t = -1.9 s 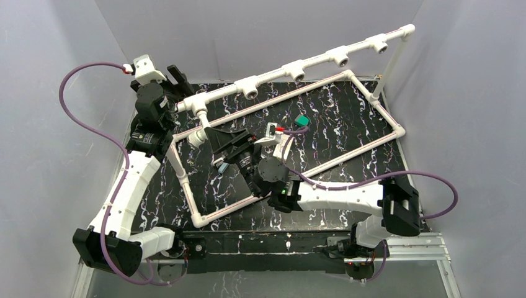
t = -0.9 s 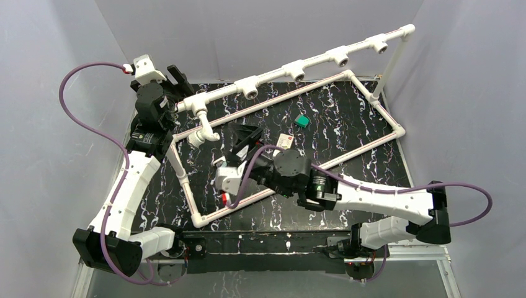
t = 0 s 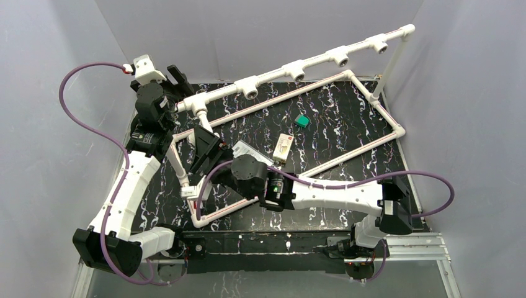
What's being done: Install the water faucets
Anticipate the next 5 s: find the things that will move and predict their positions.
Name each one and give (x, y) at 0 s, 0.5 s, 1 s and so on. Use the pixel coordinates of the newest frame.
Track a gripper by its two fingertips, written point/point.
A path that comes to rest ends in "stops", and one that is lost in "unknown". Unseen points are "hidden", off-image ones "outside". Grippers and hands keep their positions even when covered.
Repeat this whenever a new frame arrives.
right gripper: (196, 142)/(197, 126) (201, 138)/(202, 124) (202, 132)/(206, 123) (203, 131)/(209, 127) (204, 126)/(210, 124) (206, 130)/(214, 127) (218, 147)/(229, 143) (221, 155)/(235, 132) (217, 146)/(213, 130) (209, 136)/(207, 120) (206, 135)/(204, 123)

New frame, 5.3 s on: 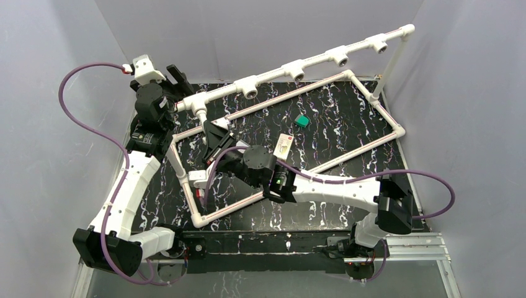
right gripper: (206, 134)/(205, 121) (207, 132)/(214, 123) (207, 127)/(210, 120) (204, 125)/(217, 119) (201, 130)/(208, 122) (198, 134)/(199, 124) (197, 132)/(203, 119) (197, 130)/(208, 116) (202, 134)/(215, 116) (205, 130)/(219, 118) (201, 133)/(224, 120)

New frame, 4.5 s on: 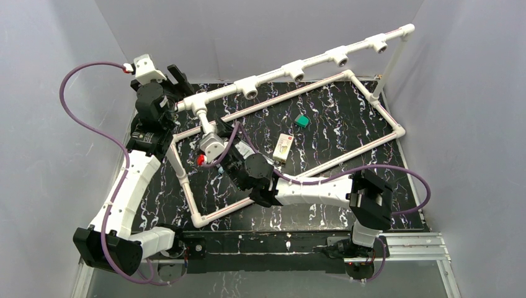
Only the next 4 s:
left gripper: (172, 66)/(148, 72) (172, 67)/(148, 73) (172, 66)/(148, 72) (175, 63)/(151, 69) (176, 59)/(147, 65) (175, 87)/(150, 88) (184, 118)/(162, 114) (194, 134)/(171, 127) (199, 142)/(176, 134)
right gripper: (205, 130)/(219, 119) (201, 133)/(224, 120) (203, 154)/(243, 116) (277, 122)/(311, 101) (291, 158)/(317, 148) (318, 148)/(339, 143) (333, 145)/(352, 146) (330, 154)/(349, 155) (328, 155)/(347, 155)

